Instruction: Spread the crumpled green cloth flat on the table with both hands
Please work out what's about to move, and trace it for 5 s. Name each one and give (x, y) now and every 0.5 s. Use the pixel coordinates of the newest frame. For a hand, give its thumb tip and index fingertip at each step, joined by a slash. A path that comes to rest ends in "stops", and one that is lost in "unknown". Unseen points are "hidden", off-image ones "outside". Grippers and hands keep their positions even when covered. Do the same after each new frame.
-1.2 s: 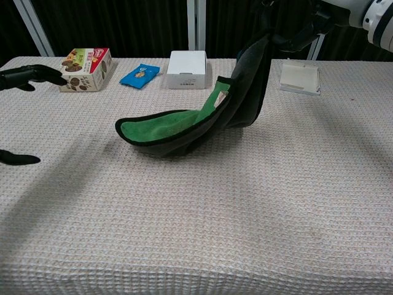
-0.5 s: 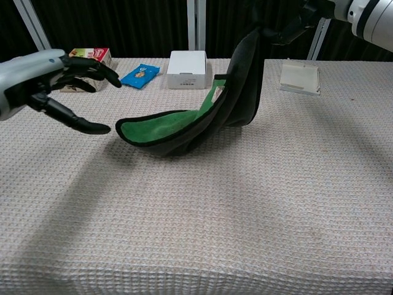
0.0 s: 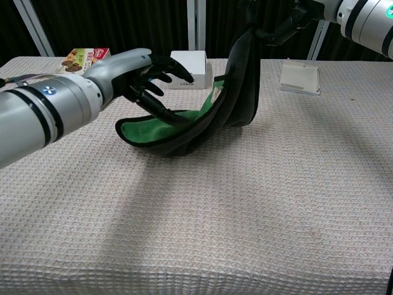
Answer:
green and grey cloth: (208, 112) (208, 111) (207, 109) (199, 90) (182, 46) (167, 53) (163, 90) (165, 124) (167, 133) (169, 143) (169, 143)
left robot hand: (189, 122)/(193, 81) (215, 119)/(214, 88) (210, 100)/(211, 80) (172, 69)/(176, 47) outside (81, 48)/(76, 32) (81, 86)/(78, 72) (80, 149)/(80, 138) (80, 162)/(86, 154) (77, 179)/(94, 148) (76, 177)/(90, 122)
right robot hand: (256, 33)/(251, 26) (256, 33)/(250, 26) (259, 34)/(253, 27) (267, 19)/(261, 14) outside (247, 47)/(243, 34) (247, 82)/(242, 72) (247, 140)/(241, 135) (247, 176)/(244, 162) (256, 193)/(240, 168) (287, 163)/(260, 127)

